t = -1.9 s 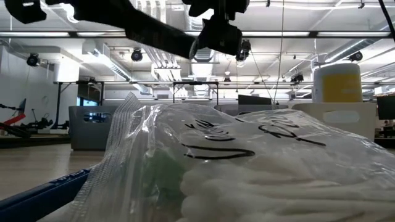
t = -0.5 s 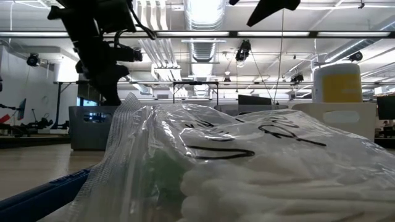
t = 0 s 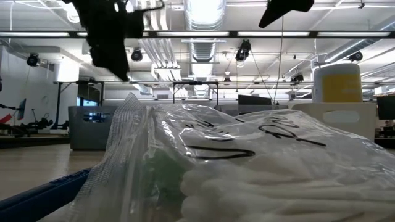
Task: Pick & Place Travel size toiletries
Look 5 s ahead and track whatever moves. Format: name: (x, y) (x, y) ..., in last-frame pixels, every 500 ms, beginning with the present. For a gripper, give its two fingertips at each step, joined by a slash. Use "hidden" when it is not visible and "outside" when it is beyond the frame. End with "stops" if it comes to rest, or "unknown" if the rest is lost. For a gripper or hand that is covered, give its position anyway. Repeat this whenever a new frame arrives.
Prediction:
clear bag of cotton swabs: (238, 170) (238, 170) (238, 170) (238, 170) (238, 170) (238, 170) (237, 170) (234, 171) (236, 171) (248, 165) (265, 128)
blue razor: (44, 195) (44, 195) (44, 195) (44, 195) (44, 195) (44, 195) (44, 193) (42, 186) stops
robot's left gripper: (126, 79)/(128, 71) (120, 43)/(95, 34) (84, 54)/(58, 46) (66, 64)/(39, 56) (71, 67)/(44, 62) (77, 65)/(50, 60) (77, 65)/(53, 59) (80, 66)/(57, 60) (81, 66)/(58, 60) stops
robot's right gripper: outside/(260, 28) (248, 5)/(269, 39) (267, 6)/(301, 65) (297, 47)/(301, 114) (293, 58)/(299, 121) (281, 55)/(273, 117) (294, 89)/(274, 139) (329, 126)/(289, 176) (306, 109)/(274, 170) (325, 161)/(295, 194) (326, 95)/(321, 108)

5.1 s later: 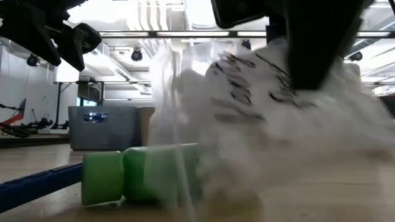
clear bag of cotton swabs: (268, 118) (237, 106) (205, 94) (180, 86) (182, 94) (182, 104) (182, 108) (181, 112) stops
robot's left gripper: (83, 65)/(62, 60) (86, 65)/(67, 59) (86, 67)/(70, 62) (75, 65)/(59, 59) (72, 65)/(56, 57) (79, 56)/(65, 46) (93, 46)/(81, 33) (66, 55)/(55, 34) (61, 90)/(63, 69) (63, 100)/(76, 80) (82, 132)/(107, 115)
robot's right gripper: (304, 93)/(303, 96) (233, 33)/(234, 34) (190, 67)/(191, 68) (187, 82)/(188, 82) (182, 106)/(191, 110) (188, 83)/(207, 90) (219, 65)/(224, 79) (247, 92)/(250, 97) (339, 85)/(348, 86) (378, 66)/(384, 65) outside

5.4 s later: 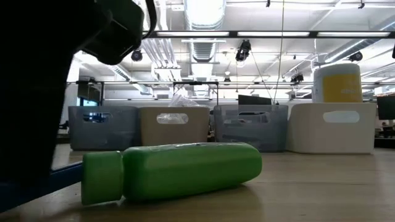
blue razor: (42, 186) (39, 181) (37, 172) hidden hidden hidden hidden hidden hidden hidden hidden
robot's left gripper: (14, 183)/(42, 169) outside outside (52, 106)/(53, 104) outside outside outside outside outside outside (192, 31)/(194, 16)
robot's right gripper: outside outside outside (365, 33)/(366, 40) outside outside outside outside outside outside (234, 17)/(235, 18)

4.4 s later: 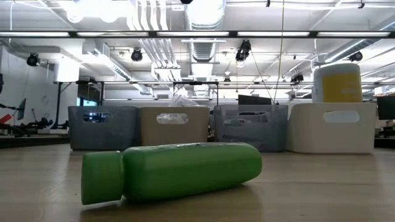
small green bottle: (172, 173) (172, 173) (172, 173) (172, 173) (172, 173) (172, 173) (172, 173) (172, 173) (172, 173) (179, 170) (187, 169)
robot's left gripper: outside (200, 21)/(202, 5) (171, 52)/(171, 39) (159, 62)/(158, 48) (159, 64)/(156, 48) (152, 46)/(152, 19) (142, 22)/outside (157, 84)/(163, 40) (172, 143)/(197, 115) (151, 175)/(151, 194) (182, 169)/(170, 189)
robot's right gripper: outside outside (237, 85)/(239, 86) (238, 109)/(245, 112) (233, 80)/(247, 88) (280, 55)/(289, 66) (333, 44)/(332, 59) (394, 14)/(382, 42) outside outside/(394, 38) outside

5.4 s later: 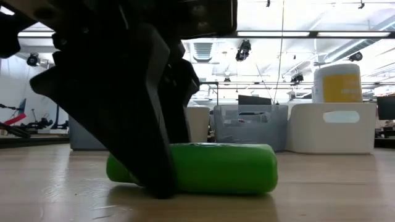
small green bottle: (193, 168) (215, 88) (241, 34) (248, 25) (250, 9) (251, 6) (251, 4) (256, 7) (279, 27) (297, 64) (316, 100)
robot's left gripper: (197, 171)/(185, 187) (208, 105)/(205, 104) (235, 41)/(237, 36) (241, 32)/(243, 31) (242, 15)/(243, 14) (250, 4)/(252, 2) (249, 5)/(251, 2) (247, 9)/(250, 8) (220, 41)/(222, 42) (181, 78)/(179, 82) (142, 69)/(142, 67)
robot's right gripper: outside outside outside/(345, 13) outside/(293, 20) outside/(278, 19) outside/(270, 14) outside/(267, 8) outside/(264, 4) (276, 24)/(283, 30) (320, 82)/(329, 83) (300, 109)/(312, 112)

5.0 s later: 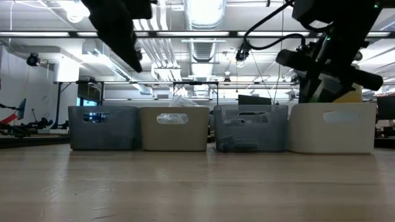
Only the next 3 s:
robot's left gripper: (142, 69)/(142, 67) (121, 60)/(124, 50) (118, 52)/(126, 37) (131, 10)/outside (114, 14)/outside (97, 45)/(87, 30) (103, 70)/(100, 62)
robot's right gripper: (300, 109)/(312, 112) (284, 81)/(305, 90) outside outside outside/(294, 9) (331, 5)/(308, 35) (334, 23)/(313, 44)

